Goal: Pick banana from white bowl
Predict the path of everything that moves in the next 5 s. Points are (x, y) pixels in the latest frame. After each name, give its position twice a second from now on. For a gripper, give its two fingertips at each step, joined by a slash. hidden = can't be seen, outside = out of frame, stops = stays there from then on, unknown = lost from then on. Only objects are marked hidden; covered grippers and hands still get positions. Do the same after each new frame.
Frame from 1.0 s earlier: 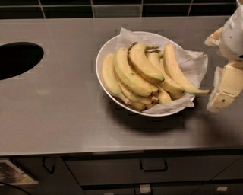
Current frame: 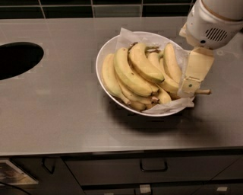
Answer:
robot gripper: (184, 96)/(180, 35) (178, 91)/(176, 38) (166, 80)/(167, 50) (158, 82)/(160, 55) (152, 85)/(155, 59) (152, 84)/(154, 61) (151, 84)/(153, 63) (151, 83)/(153, 65) stops

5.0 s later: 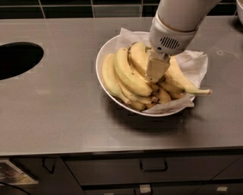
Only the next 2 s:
yellow banana: (146, 62) (144, 61) (142, 56) (150, 49) (160, 41)
robot gripper: (150, 82)/(153, 66) (150, 82)/(152, 67) (150, 78)/(152, 63) (158, 65)/(158, 52) (172, 56)/(167, 43)

